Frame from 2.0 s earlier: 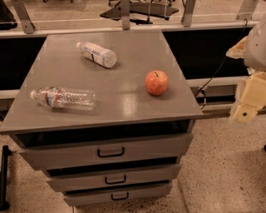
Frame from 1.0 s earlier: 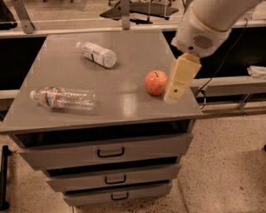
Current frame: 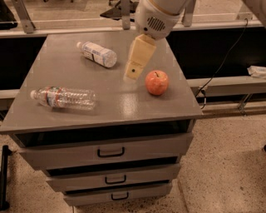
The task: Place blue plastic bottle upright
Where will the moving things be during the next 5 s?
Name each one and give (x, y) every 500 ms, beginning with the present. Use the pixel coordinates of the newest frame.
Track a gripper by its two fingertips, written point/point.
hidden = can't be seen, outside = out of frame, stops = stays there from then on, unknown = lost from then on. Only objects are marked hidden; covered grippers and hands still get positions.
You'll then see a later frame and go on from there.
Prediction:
robot gripper: (129, 81)/(141, 32) (105, 67)/(123, 25) (86, 55)/(109, 21) (76, 49)/(101, 21) (68, 48)/(95, 24) (66, 53)/(95, 30) (69, 58)/(101, 36) (73, 58)/(103, 35) (76, 59)/(105, 35) (77, 60)/(107, 37) (77, 62)/(109, 39)

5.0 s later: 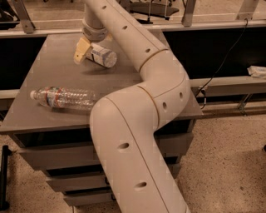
blue-tinted plastic tea bottle with white label: (98, 55) (98, 55) (98, 55) (96, 55) (93, 56) (101, 42) (114, 22) (124, 15) (135, 14) (148, 15) (156, 15)
robot gripper: (77, 62)/(109, 39) (77, 64)/(108, 41) (76, 66)/(107, 42) (78, 65)/(103, 45) (84, 63)/(96, 50) (92, 49)/(104, 36) (104, 29)/(116, 15) (112, 20)/(124, 8) (122, 17)/(134, 5) (133, 17)/(145, 5) (140, 14)/(152, 4)

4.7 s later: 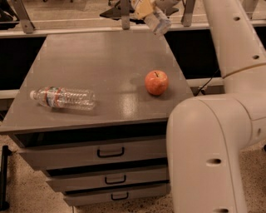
blue-tinted plastic tea bottle with white label: (152, 15) (157, 15) (162, 14) (156, 7) (145, 2) (142, 11) (142, 18) (147, 26) (150, 29) (152, 31) (153, 35)
robot gripper: (136, 17)/(148, 5) (142, 13)/(154, 3) (148, 9)/(159, 1) (142, 4)/(152, 0) (131, 0)/(141, 0) (131, 12)/(141, 4) (131, 20)/(142, 11) (136, 28)/(148, 19) (140, 32)/(153, 23) (142, 35)/(155, 26) (143, 37)/(157, 30)

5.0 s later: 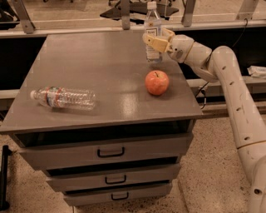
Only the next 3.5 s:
blue-tinted plastic tea bottle with white label: (153, 35) (154, 38) (154, 41) (155, 43) (156, 45) stops
robot gripper: (143, 37)/(157, 30) (144, 41)/(158, 33) (145, 43)/(159, 36) (146, 46)/(160, 39) (147, 51)/(161, 42) (149, 59)/(165, 38) (158, 55)/(175, 31) (165, 50)/(183, 26)

